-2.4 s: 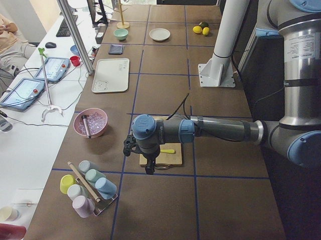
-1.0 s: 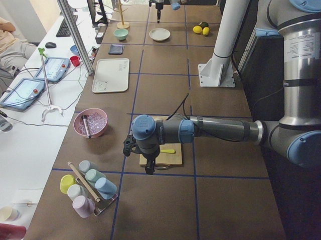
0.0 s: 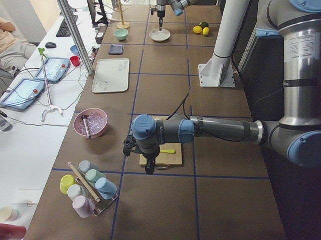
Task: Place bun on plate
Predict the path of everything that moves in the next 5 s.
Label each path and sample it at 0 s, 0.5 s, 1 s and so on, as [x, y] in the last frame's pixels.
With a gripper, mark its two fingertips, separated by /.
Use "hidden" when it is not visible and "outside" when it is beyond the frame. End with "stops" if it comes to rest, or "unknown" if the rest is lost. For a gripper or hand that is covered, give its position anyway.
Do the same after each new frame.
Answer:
round cream plate: [160, 34] [159, 36] [157, 43] [153, 53] [156, 62] [159, 72] stops
robot's left gripper: [152, 171]/[156, 153] [152, 170]/[156, 152] [152, 170]/[156, 152] [152, 171]/[156, 153] [153, 172]/[156, 154] [153, 172]/[156, 154] [153, 172]/[156, 154] [152, 170]/[156, 153] [150, 168]/[154, 150] [144, 162]/[149, 145] [141, 146]/[146, 130]
robot's right gripper: [161, 32]/[161, 31] [160, 31]/[160, 31] [156, 34]/[156, 34] [154, 48]/[154, 48] [158, 61]/[158, 61] [161, 66]/[161, 66] [155, 60]/[156, 56] [144, 36]/[145, 31] [146, 16]/[145, 10] [159, 4]/outside [163, 3]/outside

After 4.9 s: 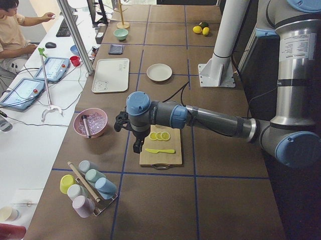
small white bun: hidden [159, 122] [159, 122] [159, 122] [159, 122] [159, 117] [159, 105] [161, 89] [162, 73] stops
robot's left gripper: [140, 151]/[146, 135] [147, 132]/[150, 118] [156, 126]/[157, 114] [159, 127]/[160, 116] [157, 128]/[158, 118] [158, 122]/[158, 120] [153, 102]/[153, 100] [154, 80]/[154, 79] [160, 74]/[160, 72] [162, 76]/[161, 71] [159, 75]/[159, 68]

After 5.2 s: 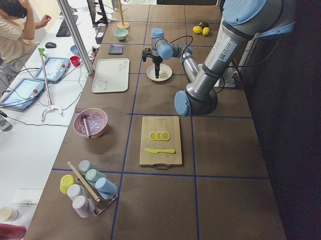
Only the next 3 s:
robot's left gripper: [157, 79]/[158, 71] [149, 103]/[153, 93] [144, 141]/[149, 127] [154, 167]/[157, 150] [154, 175]/[155, 157] stops

